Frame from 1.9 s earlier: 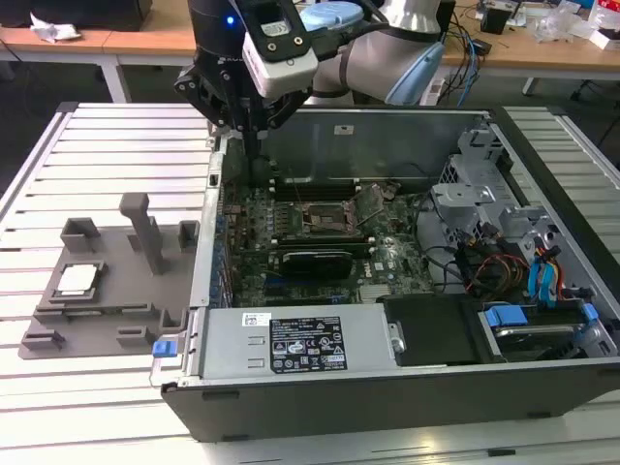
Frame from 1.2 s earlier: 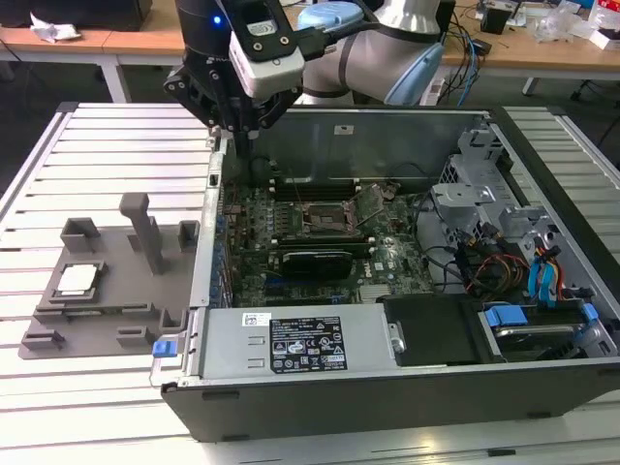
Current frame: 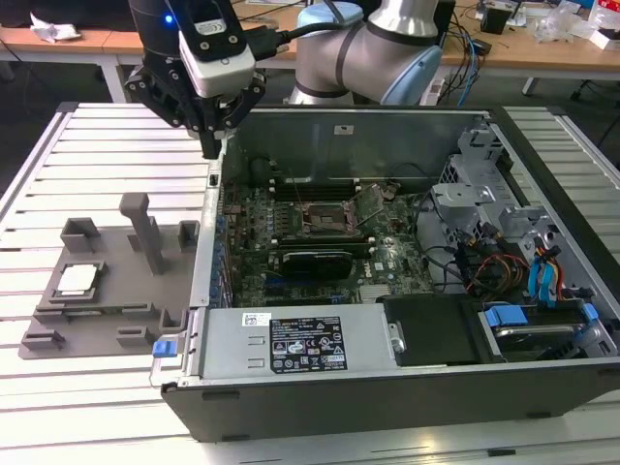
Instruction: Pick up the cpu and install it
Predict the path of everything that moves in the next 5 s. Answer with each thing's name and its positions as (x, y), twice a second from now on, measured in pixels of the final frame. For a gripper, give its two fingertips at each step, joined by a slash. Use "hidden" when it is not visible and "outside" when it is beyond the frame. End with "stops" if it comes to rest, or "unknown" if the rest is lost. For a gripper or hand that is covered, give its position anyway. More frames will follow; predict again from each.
gripper: (221, 174)/(221, 174) (214, 174)/(214, 174) (206, 175)/(205, 175) (194, 175)/(193, 175) (184, 176)/(183, 176) (170, 176)/(170, 176) (159, 176)/(158, 176) (147, 177)/(147, 177) (139, 177)/(138, 177) (128, 178)/(128, 178) (120, 178)/(119, 178)

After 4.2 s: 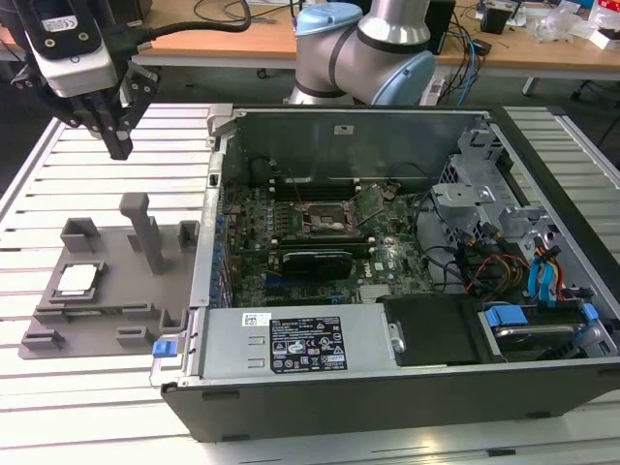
gripper: (136, 177)/(135, 177) (125, 178)/(125, 178) (115, 178)/(115, 178) (102, 179)/(102, 179) (91, 179)/(91, 179) (80, 179)/(79, 179) (66, 180)/(66, 180) (57, 180)/(56, 180) (46, 181)/(45, 181) (37, 182)/(36, 182) (30, 183)/(29, 183)

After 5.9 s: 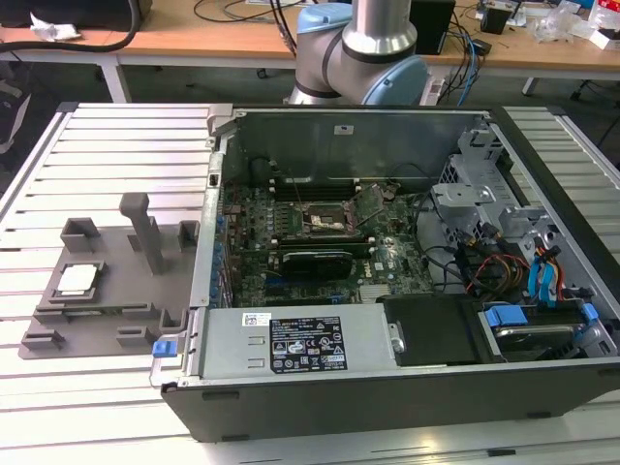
gripper: (33, 191)/(33, 191) (35, 193)/(34, 193) (36, 195)/(36, 195) (36, 196)/(36, 196) (36, 196)/(36, 196) (37, 197)/(37, 197) (39, 200)/(39, 200) (40, 202)/(40, 202) (43, 205)/(43, 205) (46, 209)/(45, 209) (48, 212)/(47, 212)

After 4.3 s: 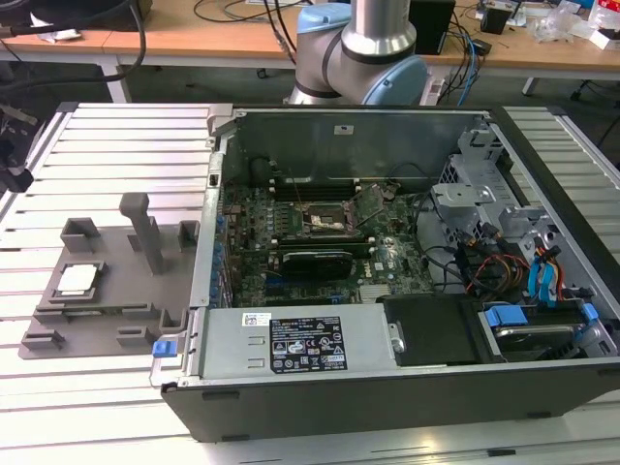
gripper: (44, 207)/(44, 207) (47, 211)/(47, 211) (50, 215)/(49, 215) (51, 217)/(51, 217) (54, 220)/(53, 220) (57, 225)/(56, 225) (59, 228)/(59, 228) (62, 232)/(61, 232) (64, 235)/(63, 235) (65, 237)/(65, 237) (67, 240)/(67, 240)

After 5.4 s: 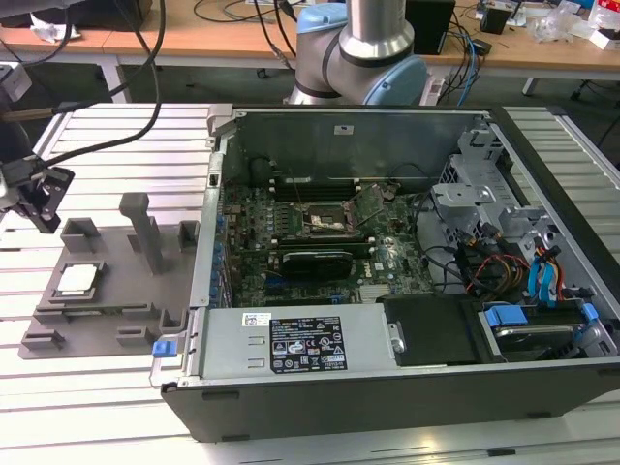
gripper: (69, 242)/(68, 242) (69, 246)/(68, 246) (70, 252)/(69, 252) (70, 252)/(70, 252) (76, 252)/(65, 253) (81, 252)/(59, 253) (83, 252)/(56, 253) (85, 252)/(53, 253) stops

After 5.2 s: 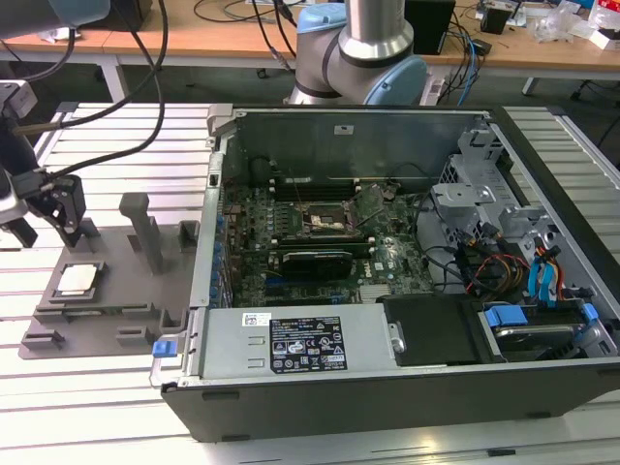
gripper: (89, 254)/(52, 255) (91, 256)/(54, 257) (92, 258)/(55, 259) (93, 260)/(57, 261) (95, 263)/(59, 264) (97, 266)/(61, 266) (98, 266)/(62, 268) (100, 270)/(64, 272) (104, 272)/(68, 275) (105, 278)/(70, 281) (108, 281)/(73, 285)

